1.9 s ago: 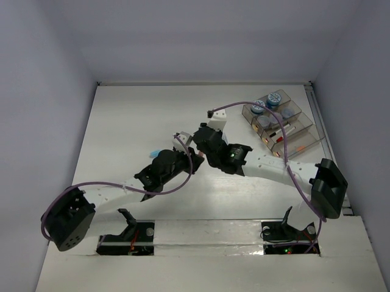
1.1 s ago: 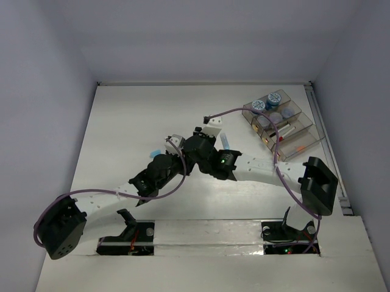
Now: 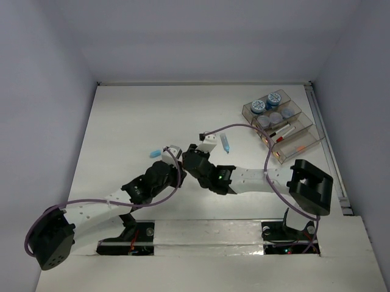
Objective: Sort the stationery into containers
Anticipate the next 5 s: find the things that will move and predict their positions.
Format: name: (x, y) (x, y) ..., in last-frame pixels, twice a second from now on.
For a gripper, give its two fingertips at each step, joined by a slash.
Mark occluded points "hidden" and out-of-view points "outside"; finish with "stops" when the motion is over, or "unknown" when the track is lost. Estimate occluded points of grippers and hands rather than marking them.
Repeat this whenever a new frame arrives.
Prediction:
orange highlighter: hidden hidden (177, 171) (206, 145) (280, 134) (292, 145) hidden hidden hidden (290, 144) (290, 144)
blue highlighter: (225, 143) (225, 143) (225, 143) (225, 143) (225, 143) (225, 143) (225, 143) (225, 143) (225, 143) (226, 150) (215, 159)
robot's left gripper: (183, 170)/(185, 171) (176, 176)/(178, 176) (175, 176)/(178, 177) (183, 146)/(195, 151) (184, 147)/(201, 154) (184, 147)/(201, 154) (184, 148)/(201, 155) (183, 147)/(200, 153) (182, 148)/(200, 154) (186, 149)/(201, 154) (192, 152)/(202, 154)
robot's right gripper: (182, 157)/(186, 157) (175, 163)/(179, 164) (175, 163)/(179, 163) (208, 131)/(211, 132) (295, 119)/(297, 122) (307, 134)/(309, 138) (290, 118)/(303, 129) (232, 131)/(243, 132) (220, 143)/(230, 141) (223, 147)/(225, 146) (206, 163)/(209, 161)

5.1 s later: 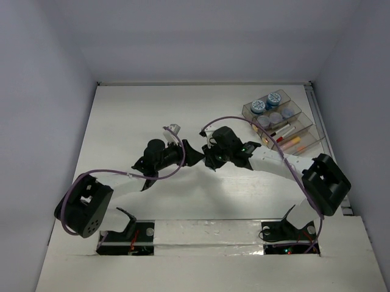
blue highlighter: (210, 162) hidden hidden (191, 160) (182, 153) (182, 154) (189, 156) (196, 171) (194, 190) (186, 192) (186, 195)
robot's left gripper: (195, 153)/(204, 155) (195, 155)/(203, 156) (199, 153)/(201, 153) (189, 149)/(191, 150) (173, 142)/(174, 142) (173, 144)/(174, 144) (176, 147)/(177, 147) (180, 170)/(185, 175) (181, 187)/(184, 193) (184, 196)/(184, 199) (185, 201)/(185, 203)
robot's right gripper: (205, 164)/(208, 162) (202, 164)/(204, 161) (198, 165)/(200, 162) (199, 173)/(212, 164) (182, 170)/(189, 162) (175, 158)/(178, 154) (180, 159)/(181, 158) (202, 177)/(203, 175) (198, 192)/(198, 190) (189, 194)/(190, 192) (189, 195)/(189, 194)

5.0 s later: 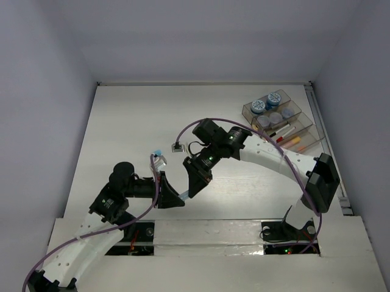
blue highlighter: (186, 195) (185, 189) (177, 164) (154, 143) (134, 136) (135, 137) (135, 137) (135, 137) (139, 136) (165, 144) (176, 146)
blue highlighter cap: (155, 154) (155, 154) (155, 154) (155, 154) (155, 154) hidden hidden hidden hidden hidden (194, 125)
robot's left gripper: (185, 201)/(185, 203) (185, 194)/(185, 195) (180, 174)/(181, 175) (153, 146)/(156, 147) (138, 145)/(140, 145) (138, 146)/(141, 146) (138, 146)/(140, 146) (138, 146)/(141, 146) (141, 145)/(143, 146) (167, 152)/(169, 153) (176, 151)/(177, 152)
robot's right gripper: (189, 195)/(189, 194) (185, 194)/(188, 185) (191, 176)/(195, 156) (175, 166)/(179, 163) (149, 163)/(163, 160) (141, 153)/(156, 152) (144, 149)/(156, 146) (151, 148)/(155, 147) (173, 158)/(177, 157) (208, 140)/(212, 140) (199, 125)/(203, 126)

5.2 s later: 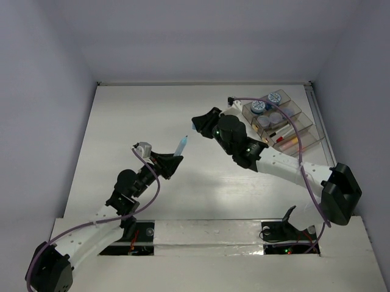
blue highlighter: (180, 147) (179, 146) (179, 145) (178, 145) (177, 145) (176, 144) (176, 149) (179, 154) (186, 153) (241, 134) (288, 136)
blue highlighter cap: (194, 125) (189, 127) (184, 129) (182, 133) (181, 135) (180, 135) (179, 139) (181, 145) (188, 144) (247, 127) (296, 132)
robot's left gripper: (180, 154)/(182, 155) (179, 153)/(181, 154) (178, 152)/(180, 153) (177, 152)/(179, 153) (176, 152)/(178, 152) (176, 151)/(178, 152) (175, 153)/(178, 154) (176, 164)/(179, 165) (177, 156)/(182, 158) (172, 148)/(184, 154) (171, 147)/(187, 156)
robot's right gripper: (194, 118)/(197, 119) (187, 117)/(190, 119) (183, 123)/(187, 124) (179, 125)/(183, 126) (180, 128)/(183, 130) (178, 129)/(181, 131) (177, 134)/(180, 135) (176, 146)/(179, 148) (185, 139)/(188, 140) (236, 111)/(239, 113) (310, 124)/(313, 128)

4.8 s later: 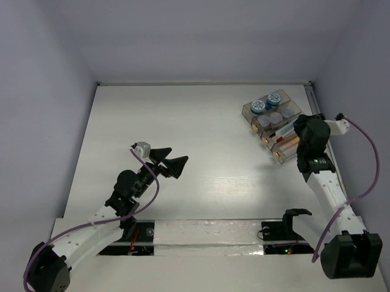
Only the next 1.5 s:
blue highlighter: (286, 128) (291, 145) (290, 149) (289, 150)
blue highlighter cap: (294, 123) (297, 141) (296, 145) (295, 147)
robot's right gripper: (299, 115)/(302, 118) (306, 131)/(309, 135) (302, 130)/(309, 139) (306, 108)/(319, 124)

